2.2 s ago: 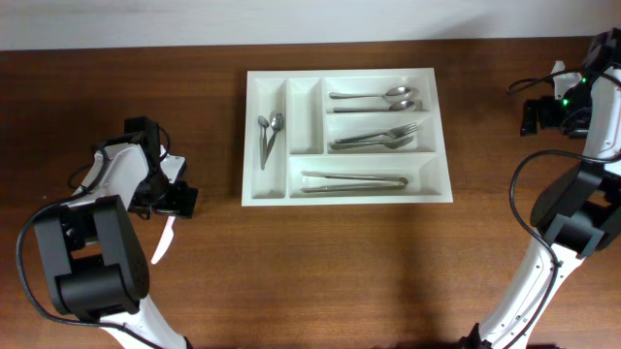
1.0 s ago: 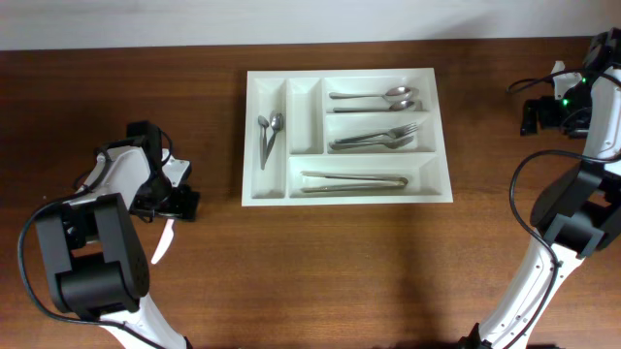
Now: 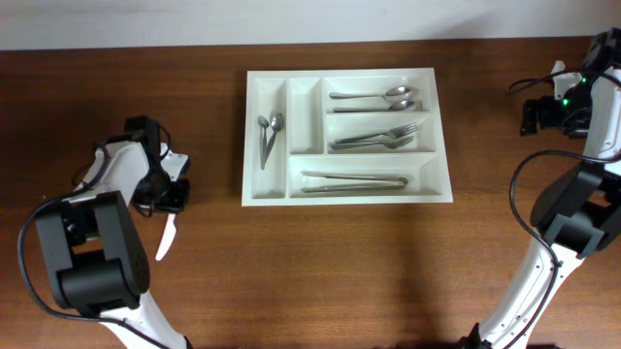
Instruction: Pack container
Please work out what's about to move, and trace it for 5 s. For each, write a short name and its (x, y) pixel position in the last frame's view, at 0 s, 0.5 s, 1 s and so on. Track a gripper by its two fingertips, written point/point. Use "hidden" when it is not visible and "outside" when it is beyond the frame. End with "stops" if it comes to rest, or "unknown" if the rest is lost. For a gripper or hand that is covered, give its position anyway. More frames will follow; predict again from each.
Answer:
white plastic knife: (168, 230) (191, 161) (284, 103) (297, 106) (303, 109) (306, 110) (304, 117) (303, 122) stops
robot's left gripper: (172, 211)/(174, 211) (187, 125)/(190, 125) (281, 83)/(285, 82) (299, 94)/(303, 94) (300, 91)/(304, 91) (299, 92)/(304, 92) (299, 95)/(304, 95) (295, 100)/(309, 100) (263, 58)/(309, 64) (136, 79)/(197, 75) (73, 202)/(159, 202)

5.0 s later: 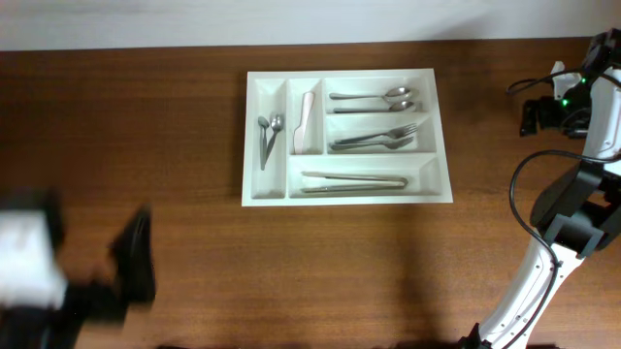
robot's left gripper: (73, 202)/(159, 202) (164, 233)/(225, 242) (195, 205)/(247, 236) (206, 206)/(251, 235) (186, 208)/(238, 231) (166, 208)/(222, 222) (170, 216)/(223, 228) stops
robot's right gripper: (524, 132)/(569, 135) (524, 133)/(569, 135) (524, 133)/(569, 135) (524, 133)/(569, 135) (524, 133)/(569, 135) (524, 133)/(569, 135) (524, 133)/(569, 135) (524, 133)/(569, 135) (524, 132)/(569, 135) (524, 133)/(569, 135) (545, 82)/(595, 82)

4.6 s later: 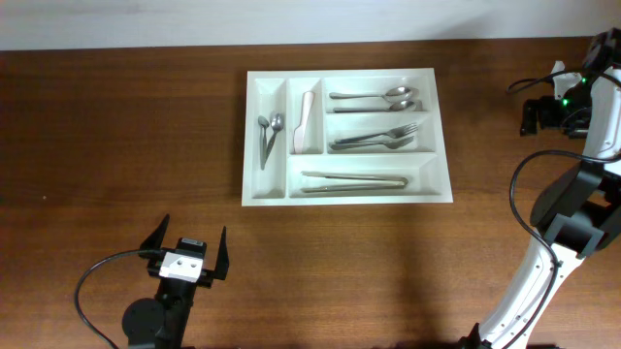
robot's right gripper: (524, 132)/(569, 135) (557, 57)/(610, 56) (530, 86)/(602, 75) (463, 192)/(538, 172) (448, 203)/(515, 189) (451, 203)/(518, 193) (437, 207)/(496, 197) (428, 218)/(481, 207) stops

